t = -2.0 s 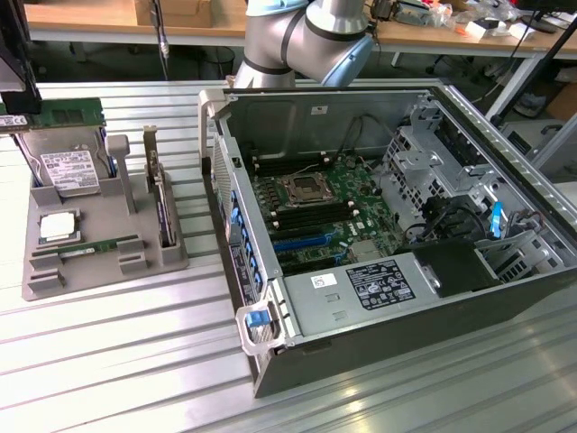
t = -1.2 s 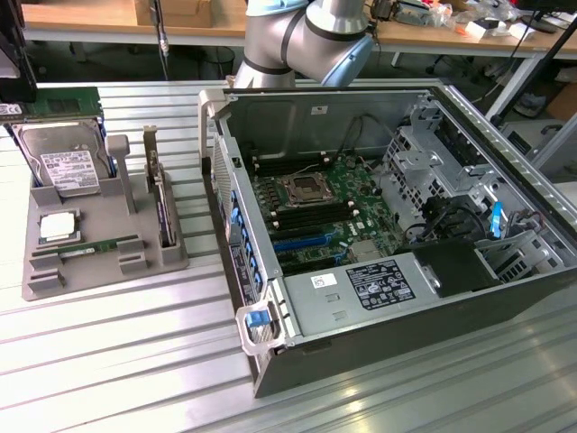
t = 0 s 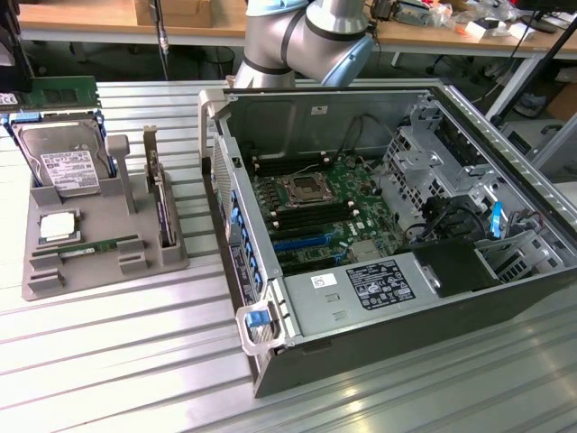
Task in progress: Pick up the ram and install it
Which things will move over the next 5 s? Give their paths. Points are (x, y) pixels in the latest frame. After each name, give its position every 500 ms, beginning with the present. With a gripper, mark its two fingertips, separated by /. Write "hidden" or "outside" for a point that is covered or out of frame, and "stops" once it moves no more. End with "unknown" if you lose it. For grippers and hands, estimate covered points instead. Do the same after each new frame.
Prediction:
green RAM stick: (1, 96) (0, 93) (0, 91) (0, 91) (7, 93) (14, 96) (18, 100) (25, 103) (36, 106) (46, 108) (54, 109)
gripper: (17, 84)/(17, 86) (15, 80)/(15, 81) (15, 80)/(15, 81) (17, 80)/(17, 81) (28, 82)/(27, 83) (34, 85)/(34, 87) (39, 90)/(39, 91) (43, 92)/(43, 94) (55, 95)/(55, 97) (67, 97)/(67, 99) (73, 98)/(73, 99)

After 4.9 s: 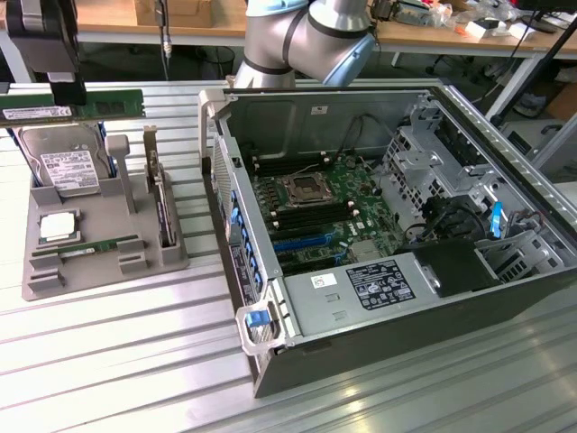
green RAM stick: (53, 109) (59, 110) (65, 111) (71, 112) (77, 112) (83, 113) (88, 114) (94, 114) (101, 115) (106, 115) (112, 115)
gripper: (72, 98)/(72, 99) (78, 99)/(78, 100) (83, 100)/(83, 101) (91, 101)/(91, 102) (97, 101)/(97, 103) (101, 102)/(101, 104) (106, 103)/(106, 104) (111, 104)/(111, 105) (117, 104)/(118, 106) (123, 105)/(123, 106) (130, 105)/(131, 107)

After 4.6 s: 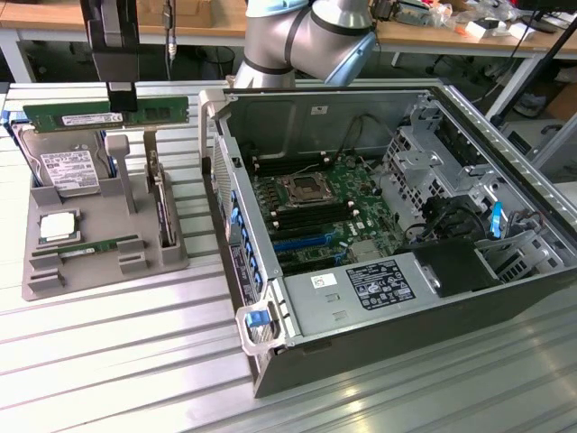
green RAM stick: (107, 115) (114, 115) (120, 115) (127, 116) (133, 116) (139, 117) (144, 118) (149, 118) (155, 119) (161, 119) (167, 120)
gripper: (124, 105)/(124, 106) (132, 105)/(132, 107) (138, 106)/(138, 107) (142, 106)/(143, 108) (148, 107)/(149, 108) (153, 107)/(153, 108) (158, 107)/(158, 109) (164, 108)/(164, 109) (167, 108)/(167, 110) (173, 109)/(173, 110) (179, 109)/(179, 111)

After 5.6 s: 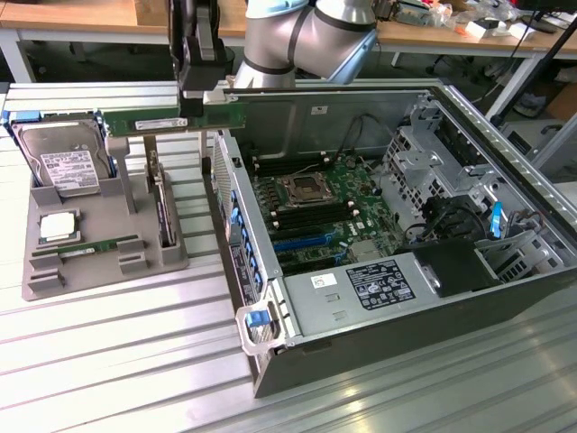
green RAM stick: (176, 120) (183, 121) (190, 122) (195, 122) (201, 122) (206, 122) (211, 123) (214, 123) (219, 123) (225, 124) (229, 124)
gripper: (189, 110)/(190, 112) (196, 111)/(196, 112) (202, 111)/(203, 113) (209, 112)/(209, 113) (215, 112)/(215, 114) (220, 113)/(221, 114) (224, 113)/(224, 115) (226, 113)/(227, 115) (230, 114)/(231, 115) (235, 114)/(236, 115) (241, 115)/(241, 116)

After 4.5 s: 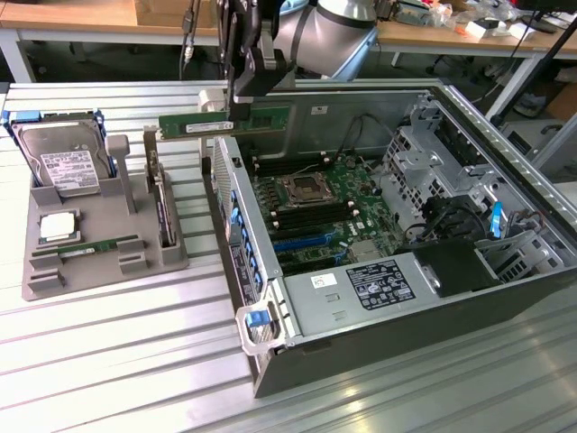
green RAM stick: (225, 124) (229, 124) (234, 124) (238, 124) (243, 125) (247, 125) (252, 126) (257, 126) (262, 126) (267, 127) (271, 127)
gripper: (235, 114)/(236, 115) (241, 115)/(241, 116) (245, 115)/(246, 116) (249, 115)/(249, 117) (253, 116)/(254, 117) (259, 116)/(259, 117) (264, 116)/(264, 118) (268, 117)/(268, 118) (273, 117)/(274, 118) (277, 118)/(278, 119) (281, 118)/(281, 119)

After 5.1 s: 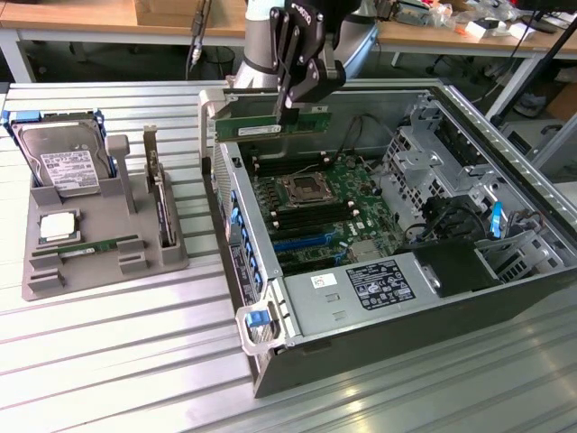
green RAM stick: (272, 127) (276, 128) (280, 128) (284, 129) (288, 129) (293, 130) (298, 131) (301, 131) (305, 131) (307, 132) (311, 132)
gripper: (282, 118)/(283, 119) (286, 118)/(287, 120) (291, 119)/(292, 120) (296, 120)/(296, 121) (298, 120)/(299, 121) (302, 120)/(303, 122) (307, 121)/(308, 122) (311, 121)/(312, 122) (315, 122)/(316, 123) (318, 122)/(319, 123) (322, 122)/(322, 124)

